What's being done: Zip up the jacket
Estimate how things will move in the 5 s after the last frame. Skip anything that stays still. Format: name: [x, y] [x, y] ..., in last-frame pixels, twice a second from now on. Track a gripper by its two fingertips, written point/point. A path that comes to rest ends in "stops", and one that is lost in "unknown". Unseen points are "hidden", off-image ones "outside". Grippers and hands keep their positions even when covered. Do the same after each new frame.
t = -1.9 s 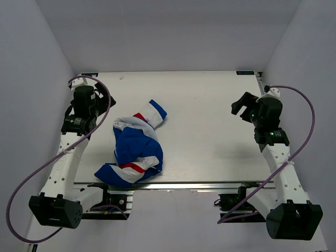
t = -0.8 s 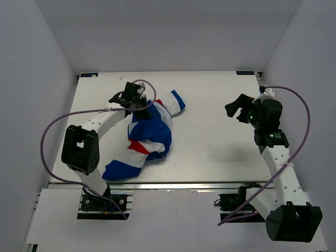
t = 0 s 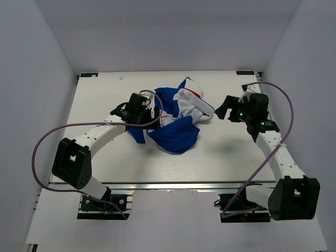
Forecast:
blue, white and red hooded jacket: [174, 115] [174, 115] [172, 108] [181, 82] [183, 107] [180, 137] stops
robot's left gripper: [144, 126]/[160, 127] [150, 131]/[164, 129] [165, 119]/[165, 119] [143, 48]/[143, 48] [141, 92]/[153, 92] [138, 113]/[155, 111] [144, 113]/[159, 114] [154, 115]/[167, 116] [143, 96]/[157, 96] [151, 105]/[163, 106] [163, 108]/[163, 108]
robot's right gripper: [215, 111]/[229, 112] [185, 108]/[198, 105] [184, 103]/[184, 103] [219, 32]/[219, 32] [202, 98]/[209, 97] [205, 117]/[222, 117] [217, 117]/[231, 121] [210, 120]/[223, 124] [212, 113]/[225, 116] [218, 113]/[231, 118] [213, 120]/[226, 124]

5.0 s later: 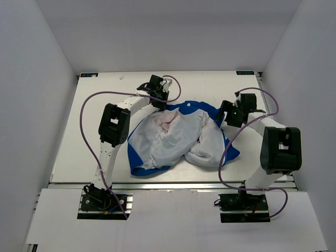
blue, white and red hooded jacket: [180, 137] [180, 136] [189, 78] [201, 87] [181, 106] [178, 117] [178, 120] [178, 120] [174, 119] stops
robot's left gripper: [163, 108]/[165, 109] [162, 105]/[162, 105] [143, 49]/[143, 49] [130, 51]/[130, 51] [138, 28]/[138, 28] [147, 96]/[161, 96] [129, 87]/[147, 83] [131, 130]/[147, 124] [132, 123]/[147, 117] [127, 125]/[143, 118] [137, 128]/[152, 122]
robot's right gripper: [214, 119]/[227, 123] [213, 113]/[213, 113] [237, 62]/[237, 62] [276, 57]/[276, 57] [242, 38]/[242, 38] [196, 88]/[209, 89] [218, 116]/[232, 120] [227, 144]/[230, 146] [214, 119]/[214, 119] [177, 142]/[192, 136] [198, 137]/[212, 140]

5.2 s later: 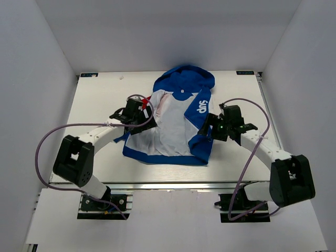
blue, white and red hooded jacket: [171, 119] [171, 119] [171, 119] [171, 119] [171, 119] [176, 111] [177, 109] stops
robot's left gripper: [141, 130]/[156, 125] [143, 134]/[158, 130] [140, 133]/[155, 128] [120, 130]/[135, 121] [131, 133]/[145, 125] [143, 123]/[156, 116] [134, 127]/[149, 120] [132, 141]/[134, 140] [150, 130]/[150, 130] [171, 149]/[177, 151] [168, 141]/[184, 146]
robot's right gripper: [198, 133]/[210, 137] [199, 132]/[199, 132] [190, 130]/[190, 130] [170, 158]/[173, 155] [185, 142]/[198, 139] [195, 127]/[207, 130] [199, 119]/[212, 119] [200, 130]/[213, 131] [201, 132]/[214, 132] [204, 134]/[217, 135] [204, 133]/[217, 134]

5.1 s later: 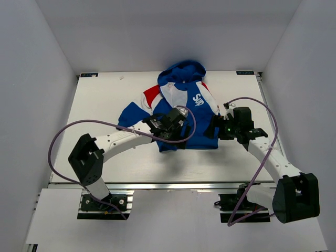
robot's left gripper: [167, 141]/[184, 146] [164, 146]/[176, 150] [167, 147]/[172, 148] [167, 146]/[176, 149] [170, 135]/[184, 140] [170, 141]/[179, 144] [169, 145]/[176, 147] [172, 145]/[172, 145] [165, 139]/[165, 139] [162, 143]/[162, 143] [165, 144]/[165, 144]
robot's right gripper: [204, 133]/[217, 134] [204, 135]/[217, 136] [204, 137]/[217, 138] [204, 137]/[217, 138] [204, 138]/[216, 139] [203, 138]/[216, 139] [203, 139]/[216, 139] [203, 139]/[216, 140] [207, 144]/[216, 145] [208, 144]/[216, 145] [189, 144]/[201, 139]

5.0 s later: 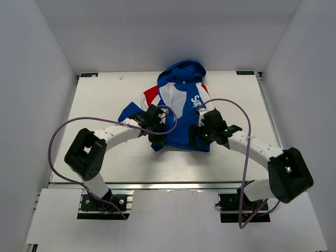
robot's right gripper: [189, 144]/[201, 140] [202, 142]/[204, 141] [210, 143]/[213, 142] [197, 147]/[209, 143] [183, 145]/[193, 143] [184, 147]/[192, 146] [186, 144]/[187, 144] [192, 141]/[192, 141] [198, 148]/[200, 147] [186, 146]/[192, 144] [183, 144]/[192, 143]

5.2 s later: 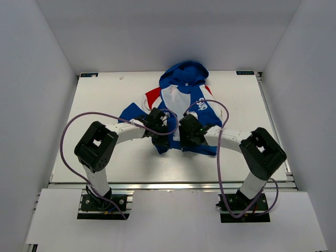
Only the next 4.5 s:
robot's right gripper: [182, 144]/[191, 143] [189, 142]/[189, 142] [200, 147]/[201, 147] [189, 162]/[191, 160] [187, 163]/[194, 160] [188, 159]/[195, 158] [188, 162]/[194, 161] [189, 160]/[189, 160] [184, 146]/[184, 146] [185, 146]/[185, 146]

